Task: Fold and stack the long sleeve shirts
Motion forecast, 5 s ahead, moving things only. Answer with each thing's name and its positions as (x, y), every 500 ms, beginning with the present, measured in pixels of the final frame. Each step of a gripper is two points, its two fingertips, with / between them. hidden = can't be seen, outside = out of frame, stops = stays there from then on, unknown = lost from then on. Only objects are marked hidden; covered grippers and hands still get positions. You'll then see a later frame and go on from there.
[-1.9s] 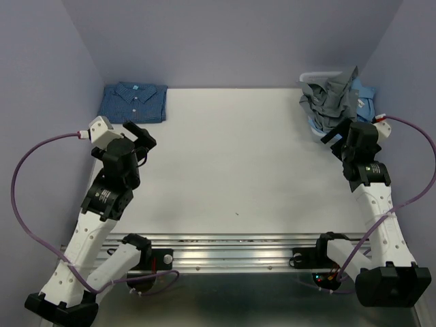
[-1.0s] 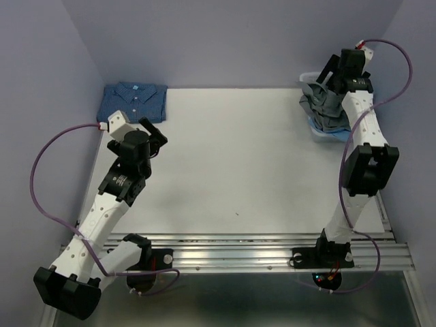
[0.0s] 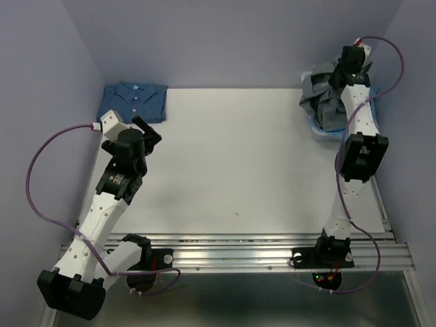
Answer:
gray long sleeve shirt: (330, 96) (302, 35) (243, 156) (243, 166) (243, 166) (242, 166) (239, 166) (230, 159) (240, 108) (245, 110) (240, 163)
robot's left gripper: (130, 143)/(150, 128) (127, 143)/(147, 128) (127, 148)/(147, 133) (157, 149)/(177, 139) (180, 180)/(198, 174) (190, 172)/(209, 169) (197, 168)/(197, 168) (190, 151)/(190, 151) (133, 101)/(133, 101) (105, 101)/(105, 101) (148, 143)/(169, 135)
robot's right gripper: (338, 80)/(340, 81) outside (282, 93)/(301, 96) (288, 135)/(309, 139) (280, 172)/(300, 177) (281, 175)/(302, 181) (276, 193)/(298, 197) (280, 171)/(280, 171) (338, 76)/(338, 76) (383, 63)/(383, 63) (300, 119)/(304, 120)

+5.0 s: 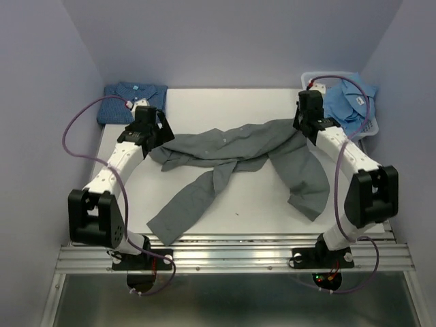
gray long sleeve shirt: (240, 163) (236, 162) (236, 162) (238, 162) (240, 154) (249, 121) (244, 127) (246, 158) (236, 174) (225, 174) (225, 174)
robot's left gripper: (148, 143)/(169, 135) (156, 156)/(175, 146) (165, 177)/(181, 164) (180, 151)/(183, 148) (182, 132)/(182, 132) (167, 88)/(167, 88) (127, 122)/(127, 122) (160, 117)/(160, 117) (165, 132)/(177, 115) (158, 136)/(174, 121) (166, 157)/(182, 144)
robot's right gripper: (300, 119)/(304, 120) (288, 133)/(310, 139) (293, 166)/(315, 176) (288, 190)/(309, 201) (299, 180)/(299, 180) (369, 61)/(369, 61) outside outside (273, 88)/(292, 87) (255, 103)/(278, 100) (248, 189)/(269, 188)

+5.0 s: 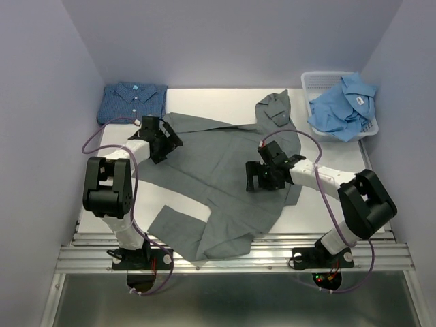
gray long sleeve shirt: (225, 174) (242, 177) (245, 183) (247, 185) (246, 184) (244, 183) (244, 183) (245, 181) (240, 164) (238, 157) (238, 157)
robot's left gripper: (166, 157)/(182, 144) (184, 186)/(200, 174) (190, 155)/(211, 147) (205, 149)/(225, 152) (194, 138)/(212, 143) (148, 112)/(167, 112) (169, 146)/(191, 141) (177, 165)/(196, 158) (167, 130)/(185, 124) (159, 133)/(178, 125) (154, 191)/(172, 177)
robot's right gripper: (248, 189)/(269, 188) (277, 170)/(296, 178) (281, 172)/(302, 179) (281, 174)/(301, 180) (282, 173)/(302, 179) (283, 172)/(303, 178) (287, 167)/(308, 172) (285, 170)/(306, 176) (277, 147)/(297, 151) (262, 151)/(284, 148) (252, 201)/(274, 195)

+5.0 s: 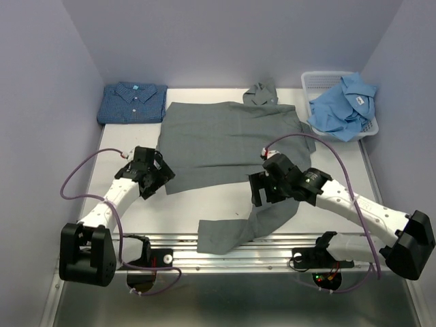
gray long sleeve shirt: (238, 157) (238, 157) (239, 157) (239, 157) (239, 156) (237, 151) (242, 159) (243, 168) (241, 156) (239, 150) (236, 149)
robot's left gripper: (155, 191)/(172, 177) (160, 195)/(177, 181) (172, 182)/(180, 177) (179, 181)/(179, 181) (176, 184)/(176, 184) (176, 179)/(176, 179) (175, 190)/(175, 190) (173, 191)/(173, 191) (169, 175)/(169, 175) (166, 162)/(166, 162) (162, 166)/(162, 166)
robot's right gripper: (252, 201)/(274, 195) (261, 224)/(285, 224) (260, 227)/(284, 226) (261, 228)/(285, 226) (266, 216)/(266, 216) (264, 174)/(264, 174) (283, 229)/(283, 229) (281, 215)/(281, 215) (275, 172)/(275, 172) (275, 154)/(275, 154) (267, 146)/(267, 146)

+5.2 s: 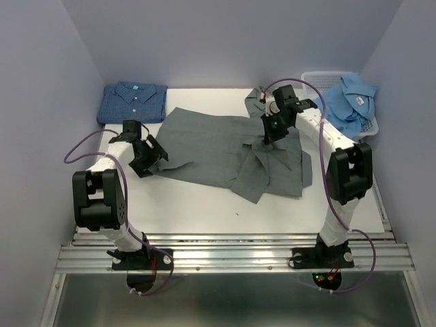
robot's left gripper: (152, 173)/(167, 160) (141, 155)/(157, 139) (196, 160)/(215, 155) (253, 198)/(268, 211) (251, 193)/(267, 206) (249, 197)/(259, 204) (248, 200)/(248, 200) (222, 164)/(222, 164) (197, 149)/(197, 149) (177, 156)/(177, 156) (171, 149)/(171, 149)
robot's right gripper: (265, 143)/(265, 142) (255, 128)/(275, 125) (267, 163)/(288, 167) (273, 181)/(289, 191) (274, 178)/(289, 189) (274, 178)/(290, 189) (275, 178)/(291, 189) (276, 178)/(291, 189) (277, 179)/(293, 189) stops

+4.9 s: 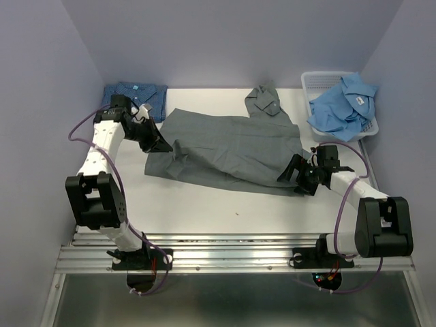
gray long sleeve shirt: (230, 147) (230, 148) (230, 148) (231, 149) (232, 149) (233, 157) (234, 167) (233, 174) stops
robot's left gripper: (172, 150)/(172, 150) (163, 151)/(163, 151) (165, 154)/(165, 154) (153, 146)/(169, 134) (167, 138)/(185, 128) (182, 163)/(197, 153) (175, 194)/(192, 182) (135, 128)/(155, 116) (153, 138)/(171, 130) (164, 140)/(180, 138) (174, 139)/(174, 139)
robot's right gripper: (278, 180)/(295, 190) (278, 180)/(295, 190) (279, 180)/(296, 190) (280, 180)/(298, 189) (279, 163)/(296, 167) (263, 176)/(282, 179) (271, 203)/(290, 211) (273, 127)/(295, 132) (260, 107)/(280, 110) (263, 106)/(284, 108) (261, 115)/(281, 116)

